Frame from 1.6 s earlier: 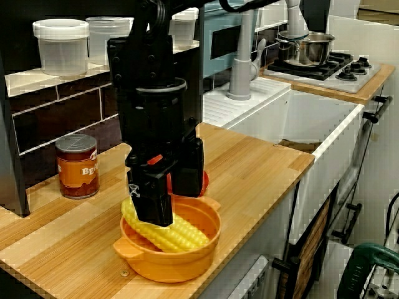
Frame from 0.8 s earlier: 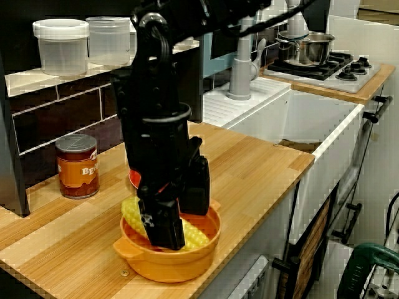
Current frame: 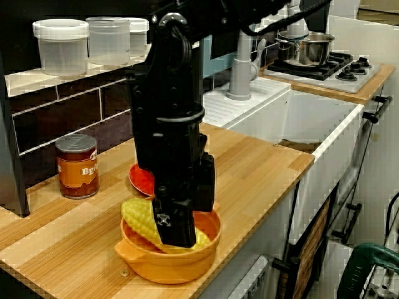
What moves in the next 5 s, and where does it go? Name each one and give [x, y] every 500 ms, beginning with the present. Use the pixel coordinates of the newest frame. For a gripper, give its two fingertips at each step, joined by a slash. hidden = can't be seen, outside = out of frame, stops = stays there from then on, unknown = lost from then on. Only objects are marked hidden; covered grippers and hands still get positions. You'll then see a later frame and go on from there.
yellow corn cob: [166, 229] [167, 227] [168, 226] [169, 224] [170, 223] [169, 222] [174, 198] [180, 168] [191, 147] [208, 138] [226, 130]
black robot gripper: [178, 245]/[198, 210] [173, 243]/[192, 210] [168, 242]/[187, 209] [164, 241]/[182, 210] [164, 238]/[179, 212] [163, 237]/[177, 213] [164, 212]/[180, 187] [166, 181]/[184, 154] [175, 158]/[194, 132] [195, 149]/[213, 125] [215, 140]/[232, 119]

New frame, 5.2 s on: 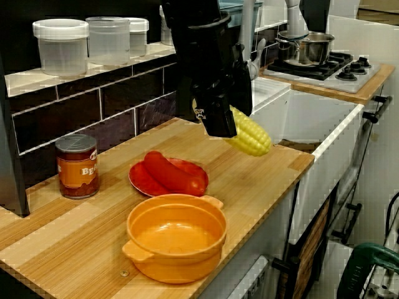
yellow corn cob: [233, 126] [233, 123] [236, 129] [234, 140] [230, 148] [226, 154] [224, 157] stops
black robot gripper: [223, 136]/[239, 116] [224, 133]/[240, 113] [226, 140]/[244, 121] [224, 152]/[242, 133] [220, 160]/[239, 140] [216, 165]/[236, 144] [206, 164]/[226, 142] [186, 153]/[208, 130] [167, 141]/[189, 118] [152, 132]/[174, 109] [143, 139]/[170, 113]

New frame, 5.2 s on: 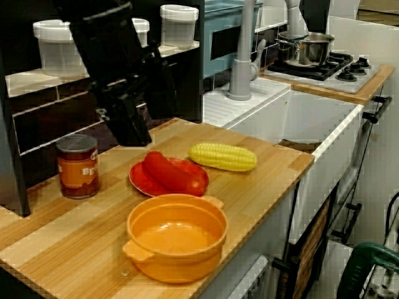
orange pot with handles: [175, 239] [175, 239] [175, 239] [175, 239] [175, 239] [175, 239] [175, 239] [171, 238] [165, 237] [158, 236] [155, 212]
black robot gripper: [136, 145]/[163, 117] [151, 158]/[171, 132] [167, 172]/[179, 146] [171, 186]/[180, 160] [167, 202]/[176, 172] [163, 215]/[171, 183] [159, 218]/[165, 186] [158, 218]/[162, 190] [160, 215]/[161, 195] [161, 212]/[160, 201] [161, 188]/[160, 178]

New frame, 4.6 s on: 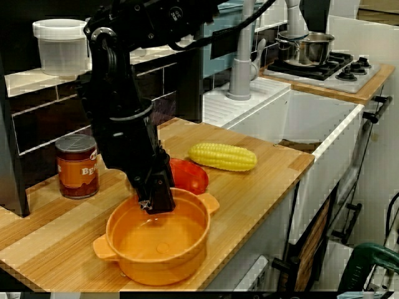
orange pot with handles: [157, 236] [155, 206] [152, 177] [149, 147] [156, 119] [165, 91] [175, 69] [188, 56] [203, 46] [222, 40] [241, 35]
black robot gripper: [161, 212]/[160, 202] [161, 182]/[160, 172] [161, 152]/[160, 143] [160, 122]/[160, 113] [169, 96]/[168, 87] [179, 70]/[178, 62] [191, 50]/[190, 42] [204, 38]/[204, 31] [220, 30]/[220, 24] [238, 27]/[240, 22] [256, 24]/[259, 19]

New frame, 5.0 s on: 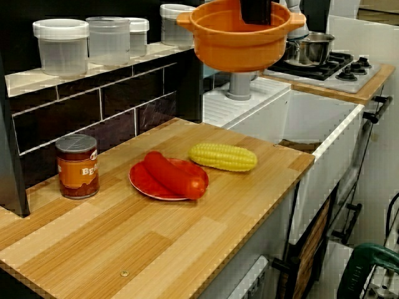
orange pot with handles: [241, 35] [237, 35] [233, 35] [231, 35] [238, 34] [250, 35] [266, 37] [279, 40] [279, 46] [281, 53] [284, 60]
black robot gripper: [256, 24]/[259, 19] [253, 25]/[256, 20] [250, 25]/[254, 22] [248, 26]/[252, 22] [253, 25]/[258, 21] [265, 26]/[269, 23] [280, 28]/[285, 25] [292, 31]/[297, 29] [291, 37]/[296, 35] [293, 45]/[298, 42] [295, 53]/[300, 50]

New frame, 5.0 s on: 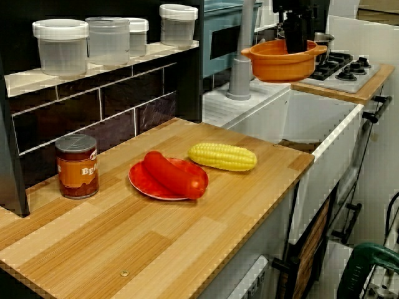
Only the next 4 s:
orange pot with handles: [284, 60] [288, 67] [293, 74] [294, 81] [294, 86] [293, 88] [292, 89] hidden hidden
black robot gripper: [295, 53]/[300, 50] [299, 60]/[304, 57] [304, 67]/[309, 64] [304, 74]/[309, 72] [304, 79]/[309, 77] [303, 81]/[308, 79] [299, 83]/[307, 80] [293, 83]/[306, 79] [287, 84]/[305, 78]

